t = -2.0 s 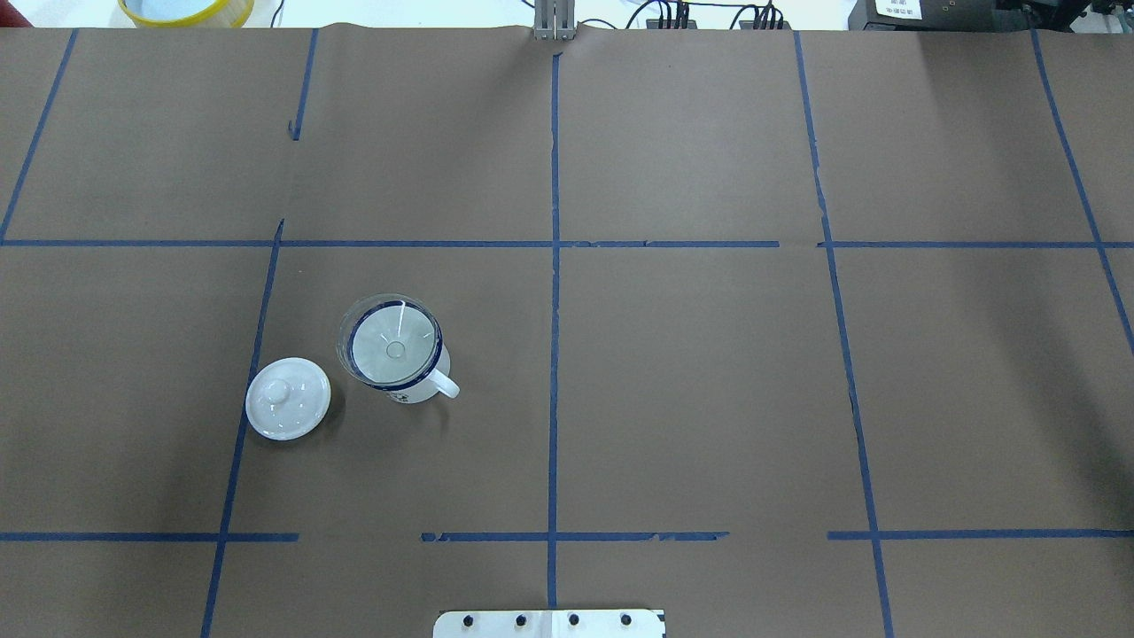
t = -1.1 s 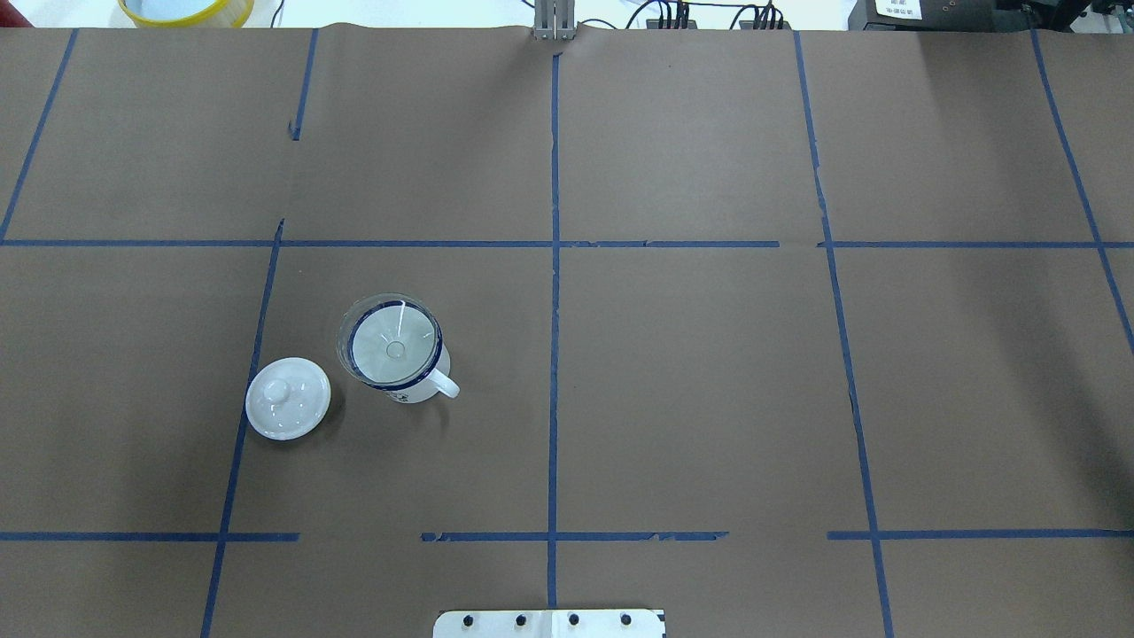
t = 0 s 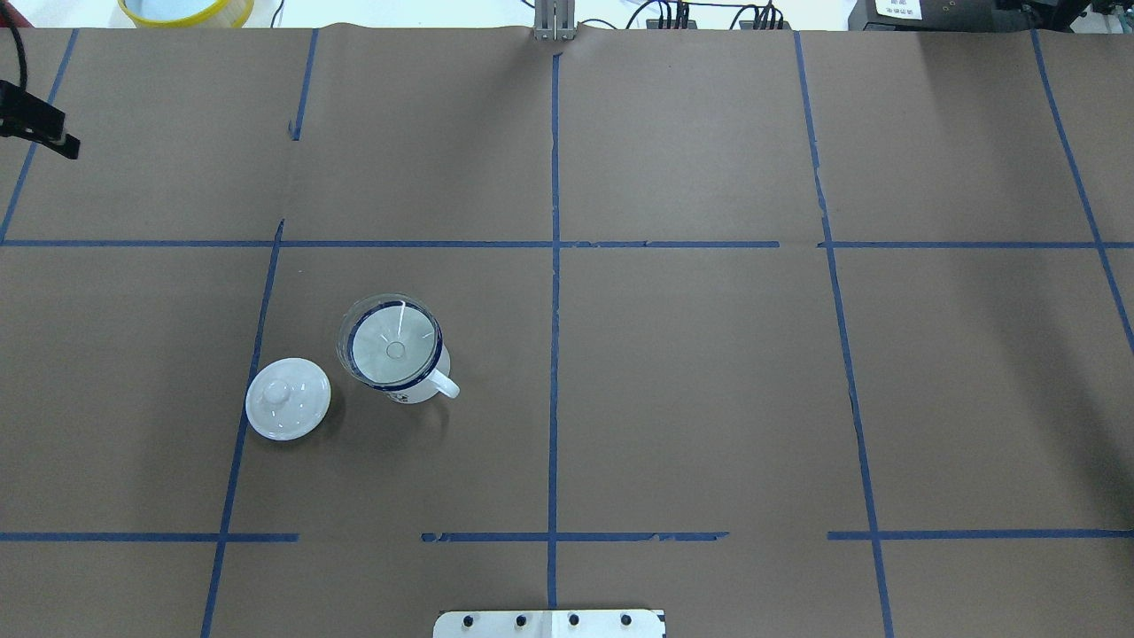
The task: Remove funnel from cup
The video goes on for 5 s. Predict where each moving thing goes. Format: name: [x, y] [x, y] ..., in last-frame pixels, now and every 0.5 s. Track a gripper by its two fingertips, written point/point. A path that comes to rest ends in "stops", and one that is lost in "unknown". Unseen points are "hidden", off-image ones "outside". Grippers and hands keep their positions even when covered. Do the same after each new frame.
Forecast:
clear glass funnel: [390, 342] [390, 342] [390, 342] [390, 342] [388, 342] [381, 341] [369, 326] [308, 150] [328, 96] [366, 105] [383, 123]
robot's left gripper: outside/[65, 148] [205, 212]/[280, 198] [333, 288]/[408, 269] [389, 339]/[454, 325] [412, 342]/[446, 335] [434, 336]/[437, 336] [408, 287]/[411, 286] [349, 112]/[352, 110] [358, 34]/[359, 31] [386, 60]/[387, 58] [396, 87]/[397, 83]

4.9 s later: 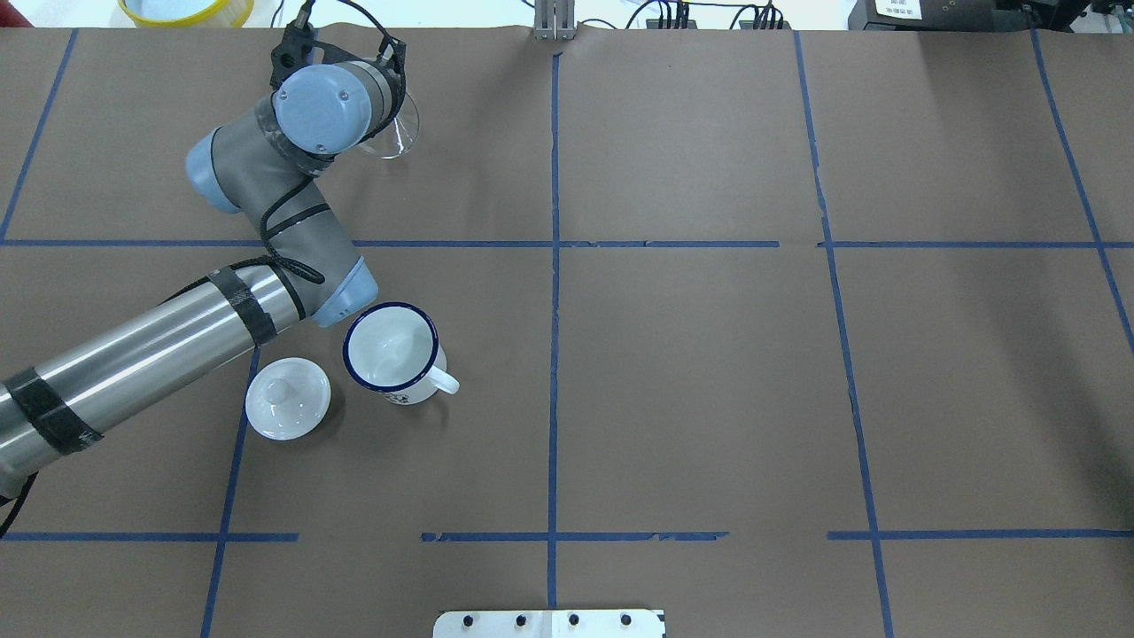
white lid with knob: [287, 399] [287, 399] [287, 399] [287, 399] [287, 399] [287, 399] [287, 399] [288, 391] [282, 380] [285, 368] [341, 347]
robot's left gripper: [396, 85]/[397, 82] [370, 111]/[395, 69] [318, 148]/[373, 110] [197, 224]/[270, 213] [218, 345]/[289, 339] [235, 388]/[305, 383] [251, 395]/[303, 392] [268, 391]/[293, 389] [256, 374]/[283, 372] [272, 355]/[303, 352] [347, 330]/[377, 327]

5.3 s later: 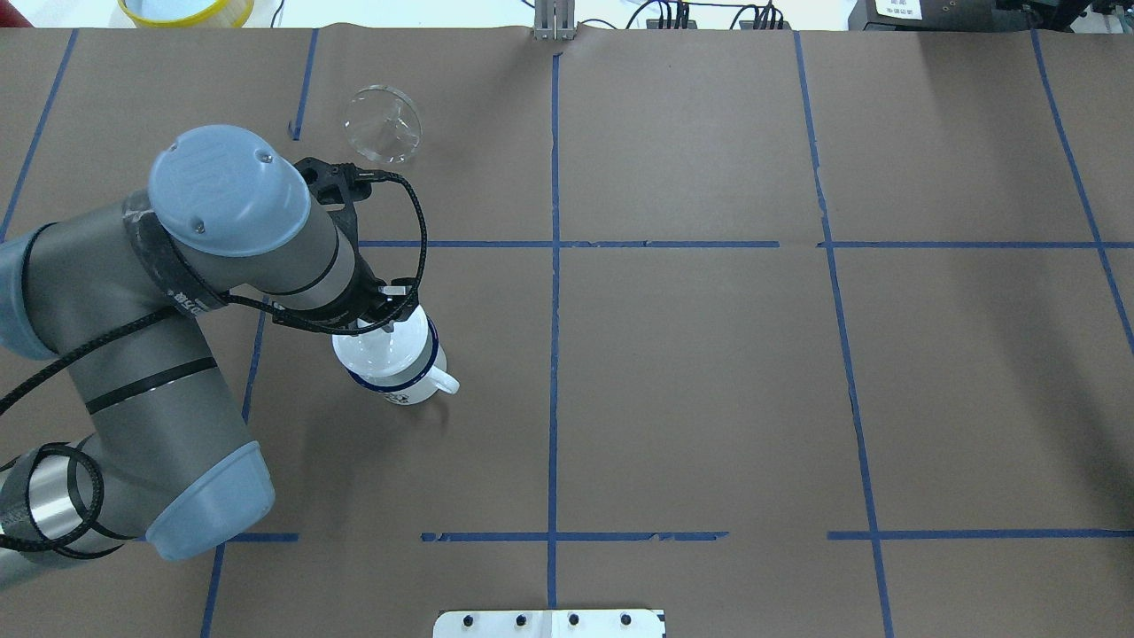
robot's left gripper: [359, 327]/[388, 324] [361, 330]/[390, 327] [367, 333]/[395, 330] [365, 334]/[393, 332] [365, 337]/[393, 334] [367, 337]/[395, 334] [328, 331]/[402, 326] [160, 246]/[237, 256] outside outside outside

